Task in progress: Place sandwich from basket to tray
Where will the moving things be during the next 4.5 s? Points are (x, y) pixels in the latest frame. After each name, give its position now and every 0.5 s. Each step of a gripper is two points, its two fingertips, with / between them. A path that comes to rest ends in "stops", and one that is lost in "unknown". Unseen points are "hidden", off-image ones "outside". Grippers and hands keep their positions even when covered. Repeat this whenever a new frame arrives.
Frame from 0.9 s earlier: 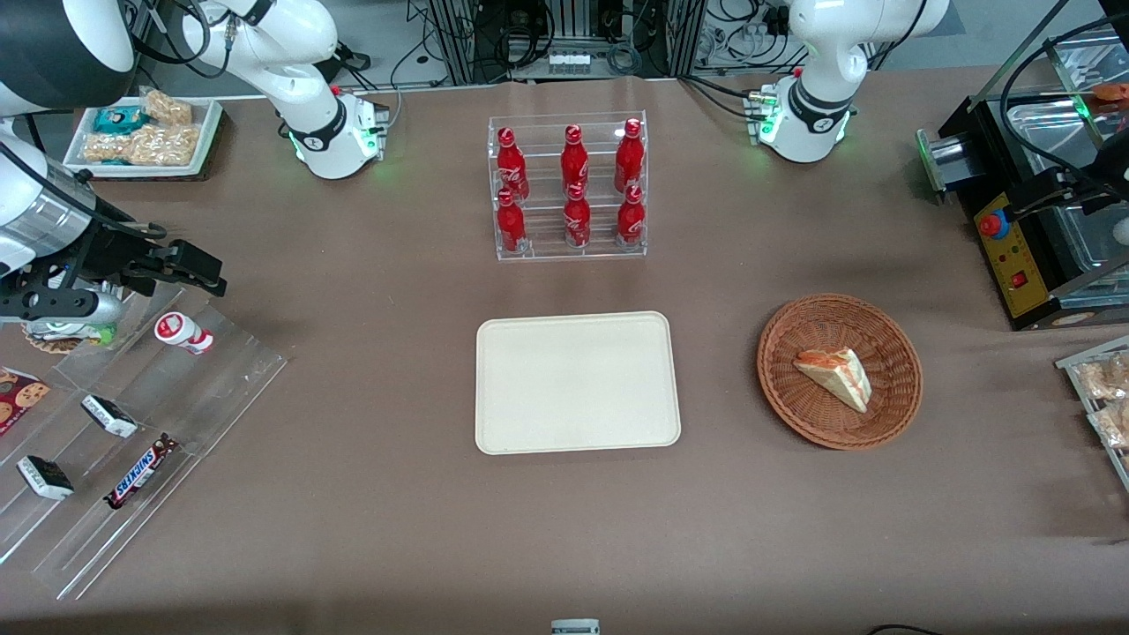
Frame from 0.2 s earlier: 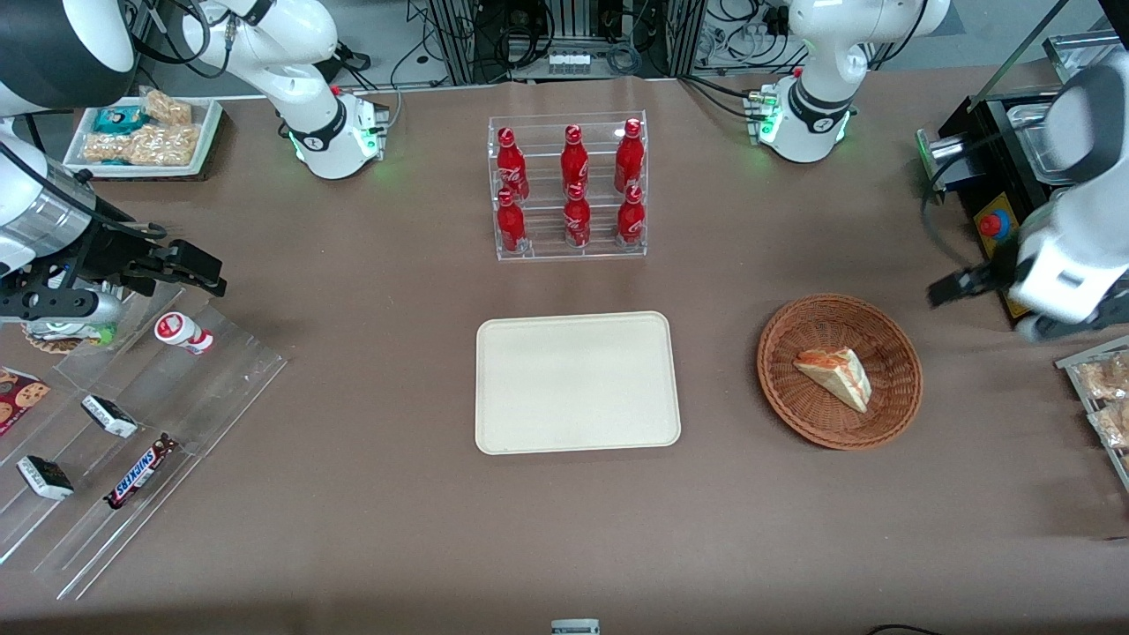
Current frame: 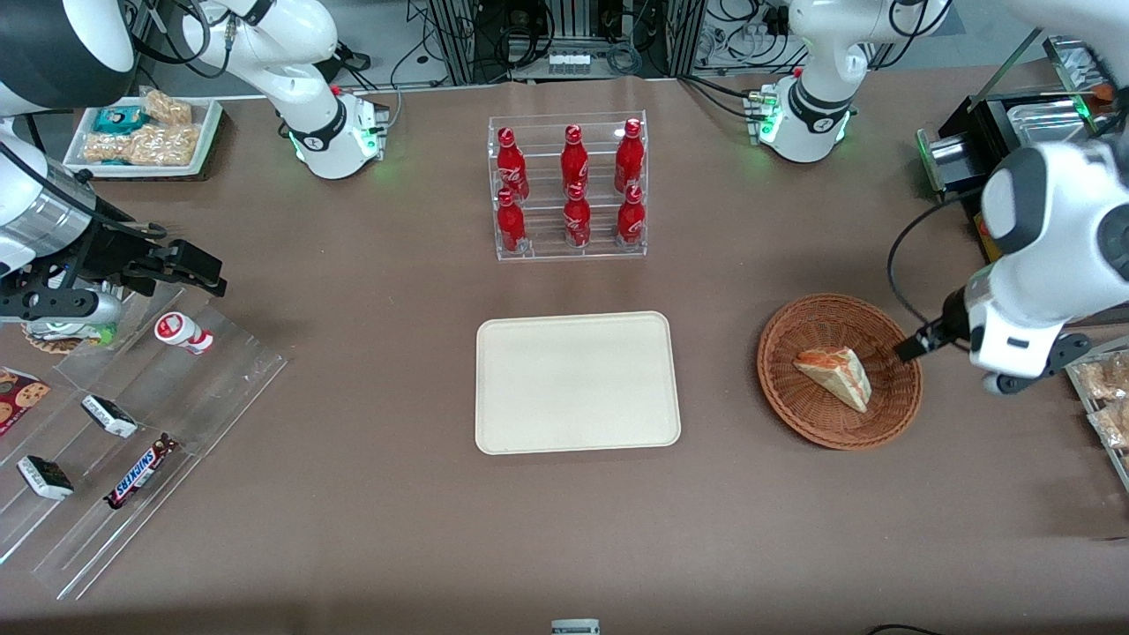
triangular sandwich: (836, 376) (836, 376) (835, 376) (822, 375) (796, 375) (669, 380) (596, 383) stops
gripper: (902, 347)/(951, 320) (862, 392)/(896, 355) (836, 385)/(868, 351) (832, 382)/(849, 363) (793, 366)/(805, 358) (603, 354)/(611, 353) (587, 370)/(605, 369) (591, 384)/(642, 373) (827, 345)/(885, 317) (962, 270)/(1028, 264)

